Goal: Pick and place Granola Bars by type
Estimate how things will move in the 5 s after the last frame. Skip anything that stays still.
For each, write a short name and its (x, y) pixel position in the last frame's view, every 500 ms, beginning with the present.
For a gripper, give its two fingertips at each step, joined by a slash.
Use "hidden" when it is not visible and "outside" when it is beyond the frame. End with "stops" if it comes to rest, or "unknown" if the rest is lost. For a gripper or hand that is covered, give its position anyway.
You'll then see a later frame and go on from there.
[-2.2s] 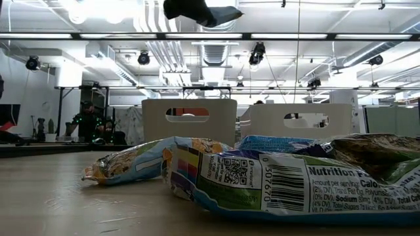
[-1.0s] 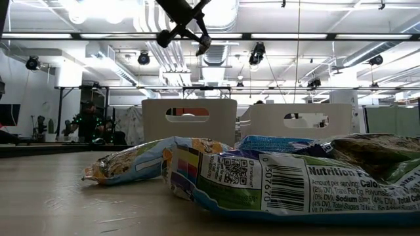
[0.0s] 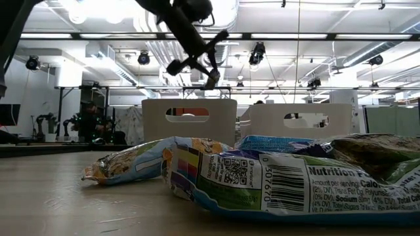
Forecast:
blue-wrapped granola bar: (212, 80) (211, 91) (206, 103) (201, 113) (201, 113) hidden hidden hidden hidden hidden hidden
robot's left gripper: (215, 80)/(218, 78) (213, 92)/(217, 90) (205, 104)/(208, 102) (202, 111)/(205, 110) (202, 111)/(205, 110) (202, 111)/(205, 110) (203, 111)/(206, 109) (203, 111)/(207, 109) (199, 112)/(210, 107) (208, 88)/(209, 88) (221, 14)/(221, 14)

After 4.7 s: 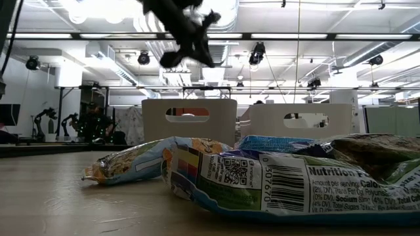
robot's left gripper: (214, 66)/(214, 66) outside outside outside outside outside outside outside outside outside outside

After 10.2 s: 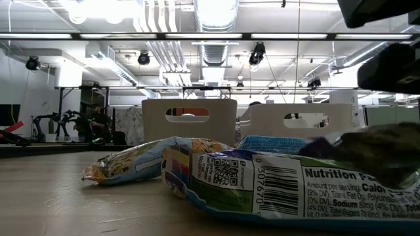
purple and brown granola bar: (369, 151) (324, 116) (278, 81) (233, 47) (230, 67) (227, 88) (224, 105) hidden hidden hidden hidden
robot's right gripper: outside outside (248, 6)/(250, 9) (227, 48)/(229, 50) (225, 84)/(226, 86) (219, 105)/(220, 106) (219, 107)/(220, 108) (219, 107)/(223, 110) (218, 106)/(226, 113) (214, 90)/(217, 93) (224, 14)/(224, 14)

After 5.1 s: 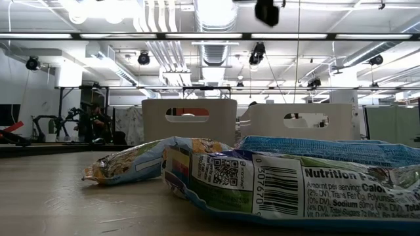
robot's left gripper: outside outside outside outside outside outside outside (148, 18)/outside (159, 61)/(169, 42) (159, 109)/(169, 99) (158, 129)/(168, 125)

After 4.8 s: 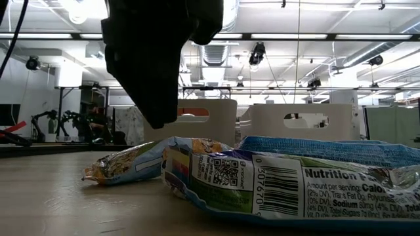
light blue and orange granola bar: (161, 160) (160, 160) (160, 159) (160, 159) (160, 159) (160, 159) (160, 159) (160, 159) (160, 159) (158, 157) (154, 151)
robot's left gripper: (158, 125)/(168, 119) (159, 139)/(170, 136) (154, 157)/(163, 156) (153, 144)/(162, 141) (128, 100)/(135, 89) (93, 83)/(96, 78) (107, 124)/(109, 126) (129, 133)/(133, 138) (141, 156)/(147, 164) (142, 171)/(145, 178) (140, 152)/(140, 155)

